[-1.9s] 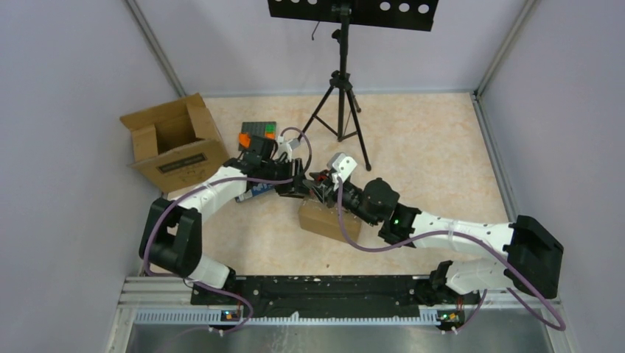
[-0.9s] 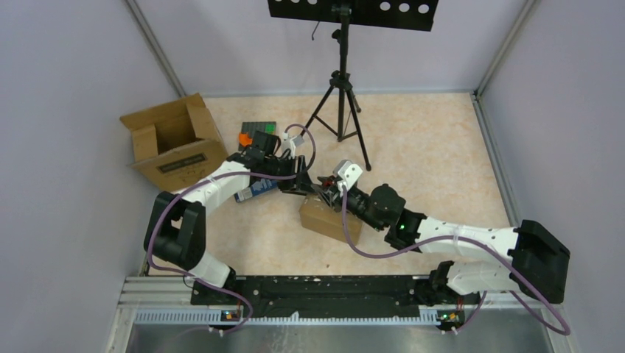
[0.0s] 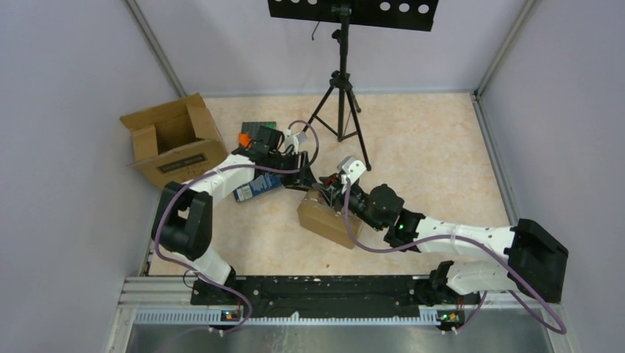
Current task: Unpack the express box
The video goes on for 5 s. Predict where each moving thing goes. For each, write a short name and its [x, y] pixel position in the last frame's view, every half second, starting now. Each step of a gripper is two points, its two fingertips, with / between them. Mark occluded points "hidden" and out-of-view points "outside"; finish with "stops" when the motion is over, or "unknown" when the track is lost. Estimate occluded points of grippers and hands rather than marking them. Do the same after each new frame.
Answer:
small taped cardboard box: [329, 218] [327, 219] [326, 219] [325, 220] [326, 220] [327, 219] [327, 219] [328, 220] [329, 220] [325, 214] [320, 209]
red box cutter: [327, 186] [325, 187] [324, 187] [323, 187] [324, 188] [325, 189] [327, 190] [332, 195] [338, 201] stops
robot's left gripper: [312, 189]/[320, 188] [310, 184]/[320, 182] [293, 183]/[309, 182] [298, 194]/[311, 192] [299, 195]/[312, 193] [300, 195]/[312, 193] [300, 195]/[312, 193] [301, 198]/[313, 196] [300, 199]/[312, 196] [296, 196]/[308, 192] [281, 177]/[297, 174]
robot's right gripper: [315, 182]/[318, 179] [315, 178]/[318, 176] [316, 177]/[319, 175] [314, 178]/[318, 176] [313, 183]/[316, 180] [314, 184]/[317, 181] [314, 185]/[317, 182] [318, 188]/[321, 185] [327, 199]/[330, 196] [334, 198]/[337, 196] [327, 192]/[331, 189]

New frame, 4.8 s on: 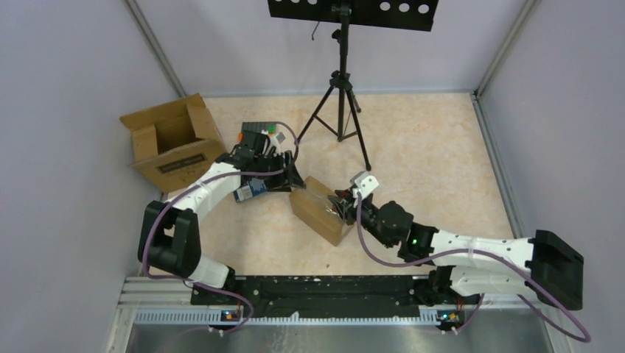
red box cutter: [343, 199] [335, 195] [333, 195] [335, 194] [339, 194] [343, 194] [340, 194] [331, 192] stops
robot's left gripper: [291, 188]/[304, 184] [280, 163]/[298, 160] [309, 176]/[322, 170] [307, 176]/[321, 170] [308, 176]/[321, 170] [308, 175]/[321, 170] [309, 174]/[322, 172] [314, 174]/[327, 171] [313, 179]/[323, 176] stops
robot's right gripper: [331, 194]/[334, 192] [323, 190]/[327, 187] [321, 189]/[324, 186] [324, 189]/[328, 186] [329, 189]/[333, 186] [332, 189]/[335, 187] [328, 191]/[332, 189] [321, 183]/[325, 182] [317, 187]/[321, 185] stops

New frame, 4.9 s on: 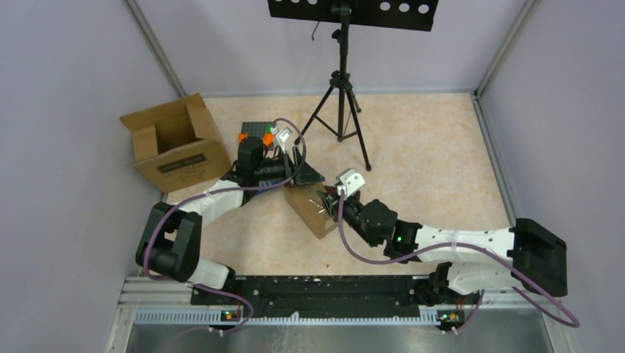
red box cutter: [330, 197] [331, 196] [331, 195] [334, 196] [336, 197] [344, 191] [353, 183] [353, 185] [333, 203] [328, 208] hidden
robot's left gripper: [314, 181]/[323, 178] [312, 180]/[322, 176] [309, 178]/[320, 172] [307, 177]/[319, 169] [307, 177]/[319, 169] [306, 176]/[319, 167] [302, 167]/[319, 160] [266, 186]/[288, 177] [288, 181]/[306, 170] [325, 171]/[342, 167] [278, 178]/[299, 170]
robot's right gripper: [320, 190]/[323, 187] [321, 189]/[324, 186] [320, 189]/[323, 187] [323, 189]/[327, 187] [325, 191]/[329, 189] [329, 197]/[332, 195] [342, 191]/[346, 189] [345, 165]/[349, 163] [320, 193]/[324, 190] [316, 199]/[320, 196] [364, 155]/[368, 154]

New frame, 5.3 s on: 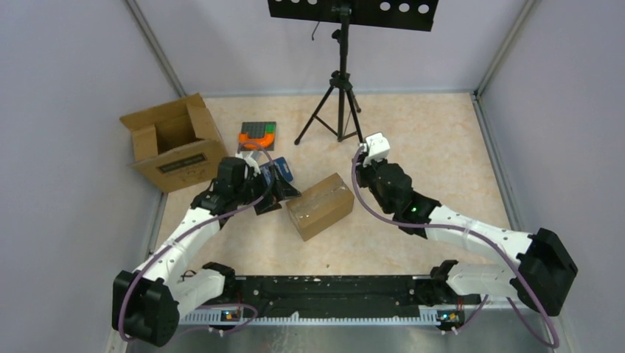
robot's left gripper: [282, 204]/[300, 193] [288, 202]/[305, 189] [306, 166]/[323, 156] [279, 164]/[301, 159] [286, 190]/[306, 183] [287, 191]/[307, 183] [287, 191]/[304, 185] stops
robot's right gripper: [356, 158]/[359, 157] [346, 173]/[350, 171] [332, 198]/[336, 196] [333, 183]/[337, 181] [337, 167]/[341, 165] [332, 175]/[336, 173] [318, 167]/[322, 164] [304, 174]/[308, 171] [301, 178]/[304, 175] [304, 180]/[307, 177] [305, 181]/[309, 178]

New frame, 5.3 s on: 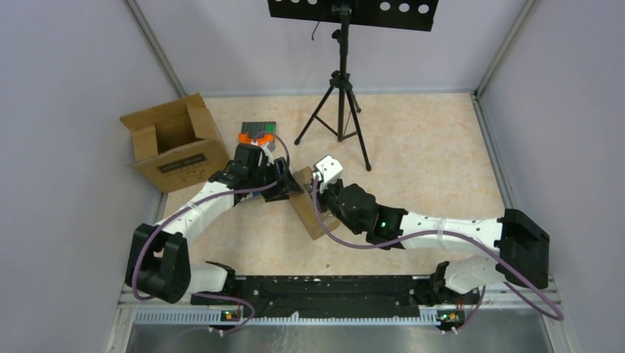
robot's left gripper: [289, 195]/[302, 190] [290, 196]/[303, 190] [289, 196]/[302, 190] [282, 180]/[300, 172] [304, 168]/[317, 159] [306, 172]/[318, 163] [307, 173]/[318, 165] [306, 173]/[317, 165] [306, 172]/[317, 165] [304, 169]/[315, 162] [304, 165]/[317, 158]
robot's right gripper: [306, 183]/[310, 181] [313, 185]/[316, 182] [314, 188]/[318, 186] [312, 188]/[316, 186] [308, 185]/[312, 183] [309, 186]/[313, 184] [313, 187]/[317, 185] [315, 189]/[319, 187] [320, 191]/[324, 189] [327, 205]/[330, 203] [338, 204]/[342, 203]

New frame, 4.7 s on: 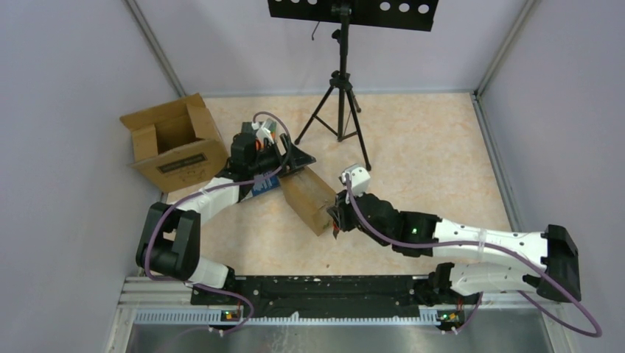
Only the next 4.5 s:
small taped cardboard box: [310, 201] [312, 205] [313, 206] [323, 204] [328, 203] [332, 202] [333, 202] [330, 200] [328, 198] [328, 188]
red box cutter: [336, 225] [345, 222] [348, 223] [354, 215] [361, 211] [368, 208] [375, 207] stops
robot's left gripper: [302, 166]/[314, 159] [301, 164]/[317, 158] [285, 174]/[301, 173] [300, 181]/[306, 180] [301, 191]/[311, 185] [303, 186]/[311, 183] [303, 187]/[306, 186] [297, 187]/[299, 186] [296, 186]/[297, 185] [289, 201]/[291, 200]
robot's right gripper: [330, 208]/[333, 206] [340, 202]/[344, 200] [343, 203]/[346, 202] [348, 198]/[352, 197] [359, 184]/[363, 183] [362, 185]/[366, 184] [370, 185]/[374, 184] [376, 188]/[380, 187] [383, 190]/[386, 191] [381, 186]/[384, 188]

